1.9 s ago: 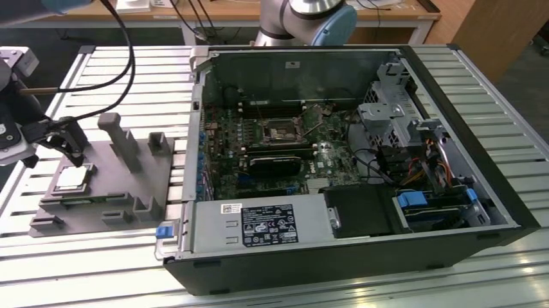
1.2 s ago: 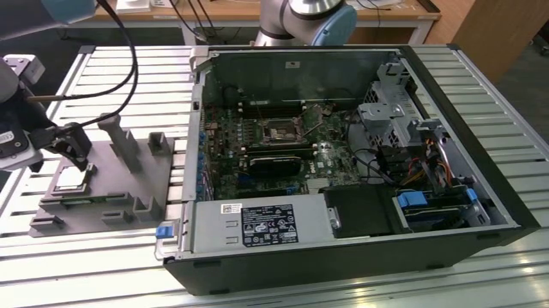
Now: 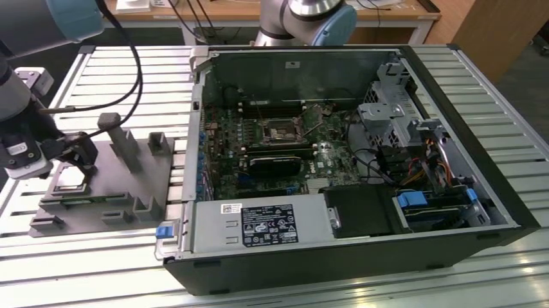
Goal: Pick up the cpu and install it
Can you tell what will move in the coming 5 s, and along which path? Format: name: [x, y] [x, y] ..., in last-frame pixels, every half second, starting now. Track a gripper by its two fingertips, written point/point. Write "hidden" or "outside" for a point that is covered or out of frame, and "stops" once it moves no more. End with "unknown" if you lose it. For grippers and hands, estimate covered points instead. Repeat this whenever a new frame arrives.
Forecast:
gripper: [92, 178]/[52, 179] [92, 181]/[56, 182] [92, 181]/[57, 183] [93, 182]/[57, 184] [93, 182]/[59, 184] stops

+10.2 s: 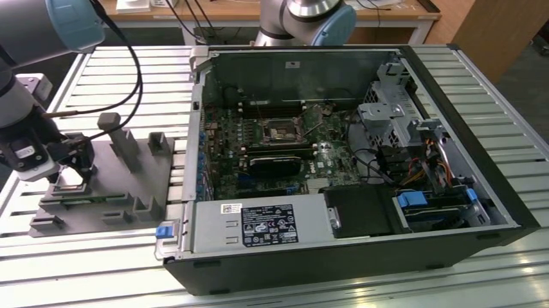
silver square CPU: [71, 178] [71, 178] [71, 178] [70, 176] [69, 175] [65, 172] [62, 169] [58, 166] [55, 162] [52, 159] [48, 155]
gripper: [90, 181]/[60, 183] [89, 181]/[60, 183] [89, 181]/[60, 183] [88, 182]/[63, 184] [87, 181]/[62, 183] [84, 178]/[59, 180] [81, 175]/[56, 177] [78, 171]/[52, 173] [75, 168]/[49, 170] [72, 164]/[45, 166] [69, 161]/[42, 163]

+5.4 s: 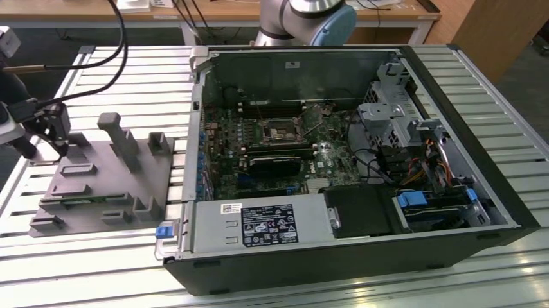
silver square CPU: [45, 152] [41, 147] [36, 143] [31, 138] [25, 132] [19, 125] [12, 118] [5, 110] [1, 103] [0, 96] [0, 92]
gripper: [67, 158]/[39, 160] [64, 155]/[35, 157] [60, 150]/[31, 152] [55, 145]/[25, 147] [49, 138]/[18, 140] [44, 133]/[12, 135] [38, 126]/[6, 128] [32, 119]/outside [25, 111]/outside [18, 103]/outside [11, 94]/outside

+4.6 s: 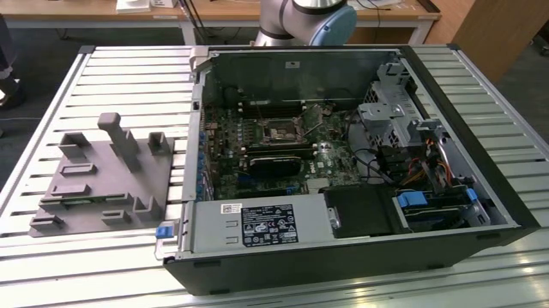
silver square CPU: [0, 95] [0, 91] [0, 88] [0, 84] [1, 83] [6, 82] [14, 82] [20, 82] [25, 81] [31, 81] [36, 81]
gripper: [17, 101]/outside [9, 93]/outside [8, 91]/outside [13, 91]/outside [23, 91]/outside [30, 91]/outside [39, 90]/[2, 92] [45, 90]/[9, 92] [51, 90]/[14, 91] [56, 90]/[20, 91] [61, 90]/[25, 91]

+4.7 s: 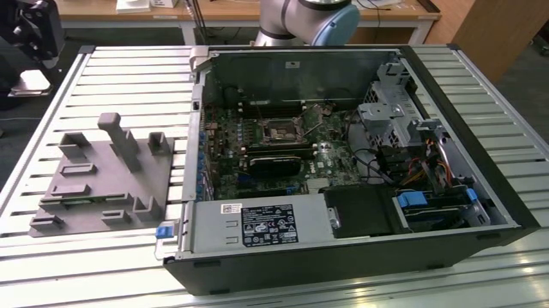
silver square CPU: [33, 81] [39, 81] [44, 81] [49, 81] [55, 81] [59, 80] [63, 80] [68, 80] [72, 80] [76, 80] [80, 80]
gripper: [58, 90]/[22, 91] [63, 90]/[27, 91] [69, 89]/[33, 91] [74, 89]/[38, 91] [79, 89]/[43, 90] [83, 89]/[47, 90] [87, 89]/[52, 90] [91, 89]/[56, 90] [95, 88]/[60, 90] [99, 88]/[64, 90] [103, 88]/[68, 89]

